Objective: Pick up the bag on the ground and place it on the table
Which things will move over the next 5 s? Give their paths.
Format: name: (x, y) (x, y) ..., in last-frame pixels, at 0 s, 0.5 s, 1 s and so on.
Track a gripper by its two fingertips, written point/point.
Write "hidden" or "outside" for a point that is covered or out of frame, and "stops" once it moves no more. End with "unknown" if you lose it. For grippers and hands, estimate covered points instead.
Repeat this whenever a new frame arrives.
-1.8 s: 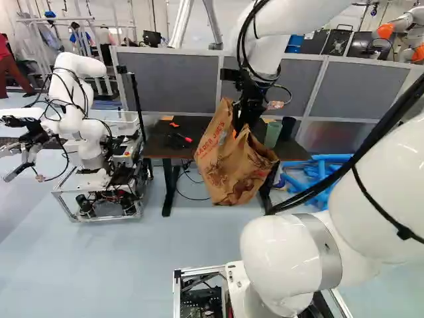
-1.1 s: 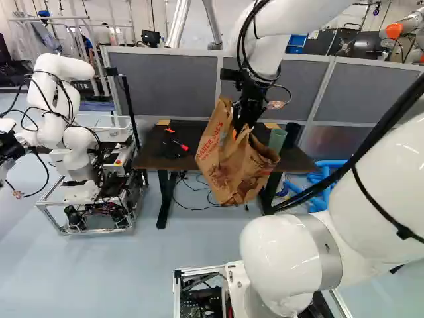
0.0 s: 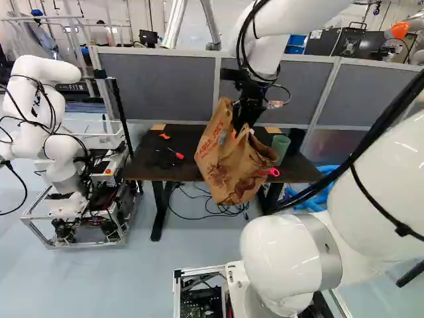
brown paper bag: (234, 157) (232, 152) (231, 148) (231, 144) (233, 140) (234, 138) (232, 138) (229, 140) (228, 142) stops
robot's right gripper: (236, 142)/(237, 142) (235, 140)/(236, 140) (232, 135)/(233, 135) (232, 130)/(233, 130) (235, 126)/(236, 126) (237, 123)/(238, 122) (233, 122)/(233, 122) (229, 126)/(230, 126) (228, 127)/(229, 126) (223, 129)/(235, 122) (218, 126)/(239, 114)

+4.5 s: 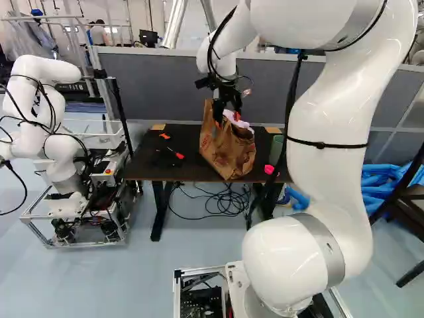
brown paper bag: (227, 144) (227, 144) (227, 144) (227, 144) (226, 143) (225, 139) (223, 135) (221, 130) (220, 124) stops
robot's right gripper: (223, 129)/(235, 122) (218, 126)/(239, 114) (220, 121)/(241, 109) (219, 116)/(243, 105) (215, 111)/(242, 102) (213, 108)/(241, 101) stops

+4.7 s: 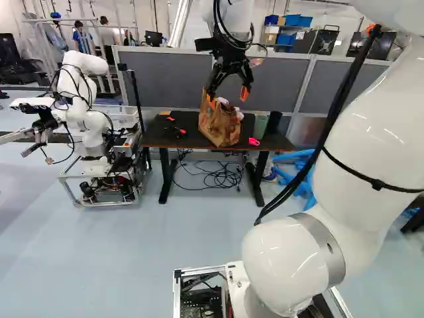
robot's right gripper: (213, 108)/(241, 101) (213, 108)/(241, 101) (213, 109)/(241, 102) (212, 113)/(239, 106) (211, 118)/(237, 111) (210, 123)/(236, 117) (210, 129)/(236, 123) (212, 134)/(238, 130) (214, 137)/(241, 134) (216, 140)/(244, 138) (218, 142)/(246, 140)

